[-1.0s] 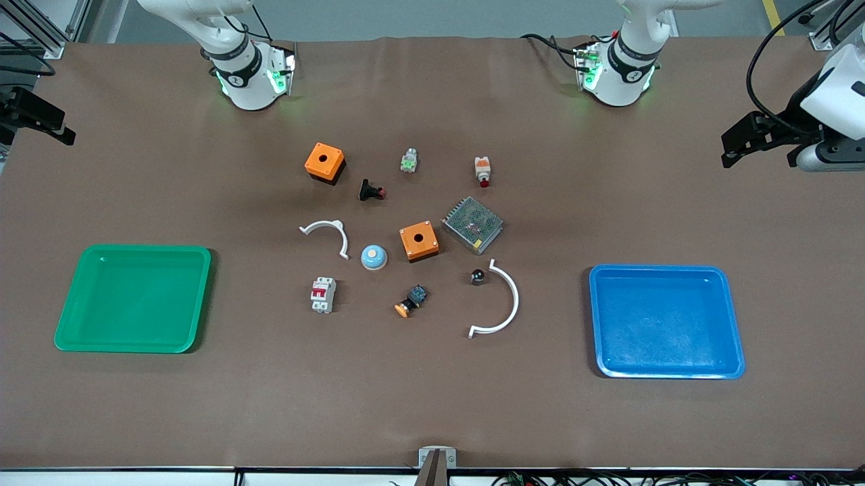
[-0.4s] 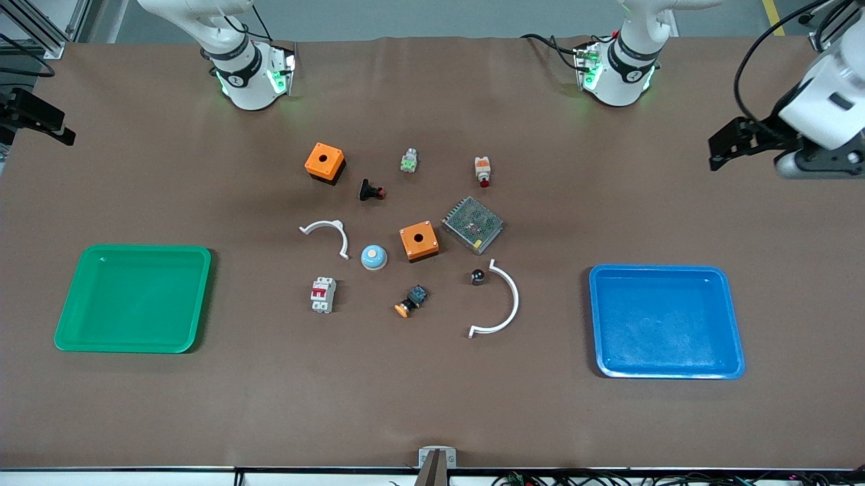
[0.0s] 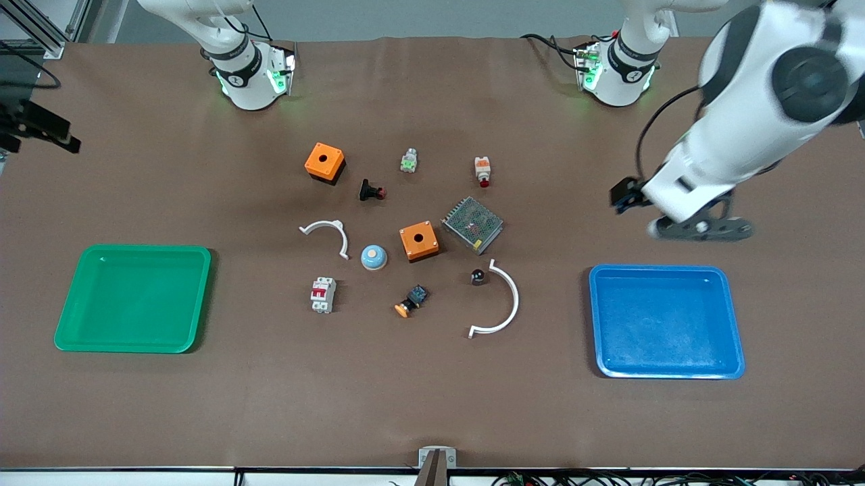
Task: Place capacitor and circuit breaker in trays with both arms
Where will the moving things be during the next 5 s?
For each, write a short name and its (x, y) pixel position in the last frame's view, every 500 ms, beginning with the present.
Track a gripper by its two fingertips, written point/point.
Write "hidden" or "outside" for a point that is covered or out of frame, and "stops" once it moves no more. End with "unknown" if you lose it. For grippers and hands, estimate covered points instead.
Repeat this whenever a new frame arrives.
white and red circuit breaker: (323, 294) (323, 294) (323, 294) (323, 294) (323, 295) (323, 295) (321, 297) (277, 306) (187, 307) (137, 295) (128, 293)
robot's left gripper: (621, 209)/(673, 211) (520, 252)/(560, 245) (463, 270)/(491, 260) (463, 273)/(484, 266) (464, 280)/(483, 273) (469, 281)/(484, 275) (474, 287)/(486, 283) (506, 294)/(520, 289) (566, 293)/(582, 290) (623, 296)/(640, 296) (663, 298)/(679, 301)
robot's right gripper: (21, 147)/(76, 147) (69, 208)/(117, 210) (157, 238)/(199, 241) (266, 269)/(304, 273) (299, 290)/(334, 293) (309, 296)/(341, 299) (317, 297)/(332, 298) (276, 306)/(291, 307) (175, 313)/(191, 315) (131, 296)/(146, 299) (123, 294)/(138, 296)

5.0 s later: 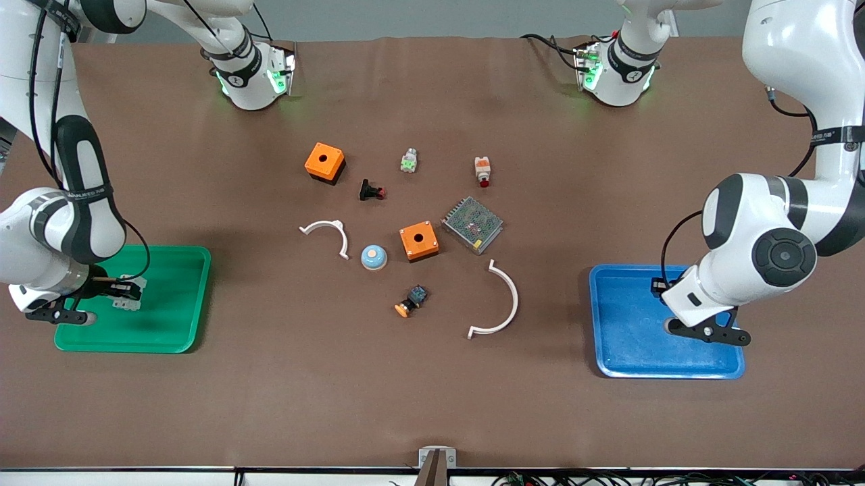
robot's left gripper: (662, 298)/(679, 301) (668, 297)/(683, 301) (672, 301)/(688, 305) (663, 317)/(677, 320) (650, 321)/(673, 327) (662, 304)/(711, 310) (695, 236)/(753, 237) (711, 195)/(768, 193) (709, 171)/(766, 167) (713, 167)/(771, 163) (711, 163)/(770, 164)
robot's right gripper: (123, 294)/(137, 296) (125, 292)/(139, 294) (124, 299)/(139, 300) (130, 300)/(144, 301) (119, 302)/(153, 303) (105, 295)/(142, 294) (142, 276)/(181, 280) (93, 222)/(139, 225) (58, 205)/(107, 208) (50, 197)/(102, 198) (47, 184)/(98, 186)

